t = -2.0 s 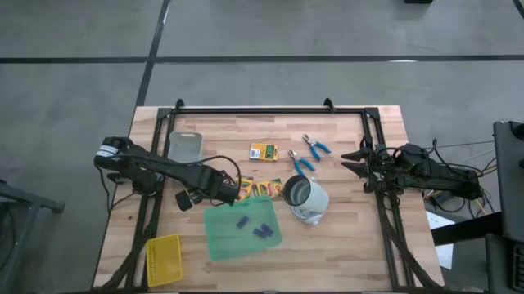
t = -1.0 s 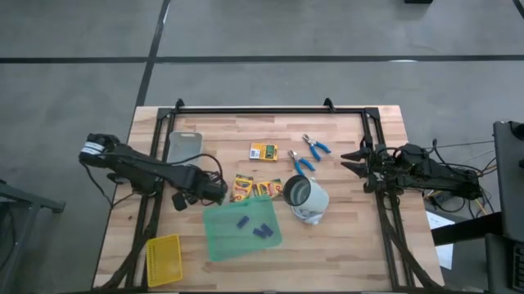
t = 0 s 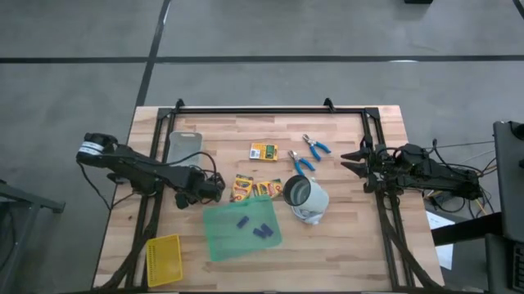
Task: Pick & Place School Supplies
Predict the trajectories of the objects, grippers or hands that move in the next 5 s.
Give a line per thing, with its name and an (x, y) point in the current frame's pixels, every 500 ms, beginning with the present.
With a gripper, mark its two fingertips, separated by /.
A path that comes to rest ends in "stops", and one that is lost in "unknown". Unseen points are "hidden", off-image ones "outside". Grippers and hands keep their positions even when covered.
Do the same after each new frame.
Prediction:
robot's left gripper: (203, 195)/(214, 190) (199, 201)/(210, 196) (202, 197)/(213, 193) (202, 196)/(214, 193) (202, 196)/(211, 194) (204, 195)/(208, 194) (205, 191)/(209, 191) (209, 188)/(213, 187) (221, 183)/(226, 182) (227, 204)/(232, 205) (228, 222)/(232, 224)

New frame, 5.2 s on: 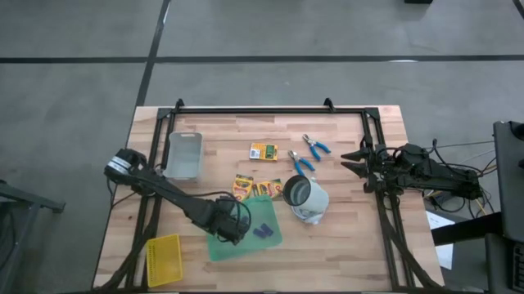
robot's left gripper: (227, 222)/(231, 224) (225, 221)/(232, 224) (226, 220)/(237, 224) (235, 201)/(245, 205) (239, 192)/(248, 199) (239, 184)/(247, 194) (248, 162)/(256, 173) (256, 133)/(262, 143) (244, 120)/(249, 132) (221, 117)/(226, 130) (218, 112)/(224, 123)

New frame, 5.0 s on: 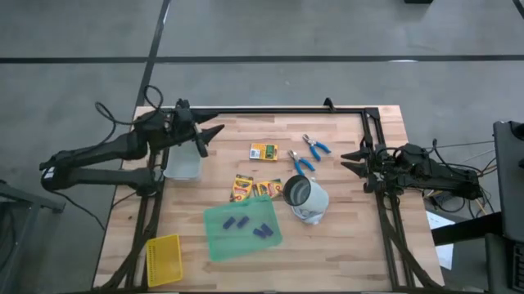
yellow crayon box with barcode: (264, 152) (264, 152) (264, 152) (264, 152) (264, 152) (262, 153) (253, 156) (237, 160) (228, 160) stops
robot's left gripper: (218, 112)/(224, 123) (233, 114)/(238, 125) (251, 116)/(256, 125) (263, 135)/(266, 144) (259, 138)/(264, 147) (253, 141)/(258, 149) (241, 147)/(246, 155) (224, 153)/(230, 159) (215, 152)/(223, 159) (226, 133)/(234, 140) (229, 148)/(237, 154)

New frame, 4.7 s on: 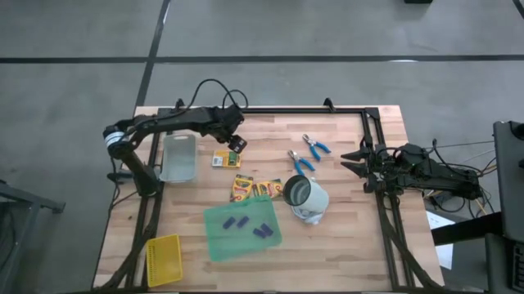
yellow crayon box with barcode: (226, 159) (226, 159) (226, 159) (227, 152) (226, 146) stops
robot's left gripper: (228, 137)/(236, 143) (227, 152)/(235, 157) (220, 159)/(229, 164) (221, 148)/(228, 155) (217, 142)/(223, 149) (226, 138)/(236, 139) (239, 140)/(247, 134) (237, 155)/(242, 148) (235, 159)/(240, 153) (232, 155)/(237, 149) (234, 155)/(239, 149)

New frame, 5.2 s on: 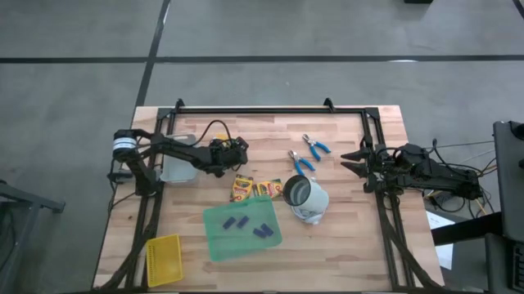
robot's left gripper: (234, 154)/(240, 148) (233, 154)/(239, 148) (231, 154)/(237, 148) (232, 153)/(238, 147) (232, 150)/(238, 145) (228, 149)/(234, 144) (228, 149)/(231, 146) (228, 148)/(229, 147) (230, 147)/(231, 147) (238, 142)/(238, 142) (242, 144)/(242, 144)

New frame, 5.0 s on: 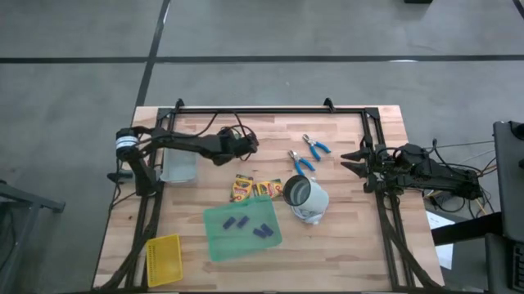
robot's left gripper: (242, 144)/(242, 144) (244, 137)/(245, 136) (241, 137)/(248, 136) (240, 139)/(249, 139) (254, 149)/(260, 152) (256, 154)/(261, 158) (257, 155)/(264, 156) (250, 146)/(257, 148) (239, 138)/(245, 142) (235, 131)/(241, 137) (228, 127)/(236, 130)
robot's right gripper: (341, 163)/(341, 158) (341, 163)/(341, 158) (341, 163)/(341, 158) (341, 163)/(341, 158) (341, 163)/(341, 158) (341, 163)/(341, 158) (341, 163)/(341, 157) (338, 155)/(338, 149) (319, 131)/(320, 126) (302, 99)/(302, 94) (287, 96)/(286, 92)

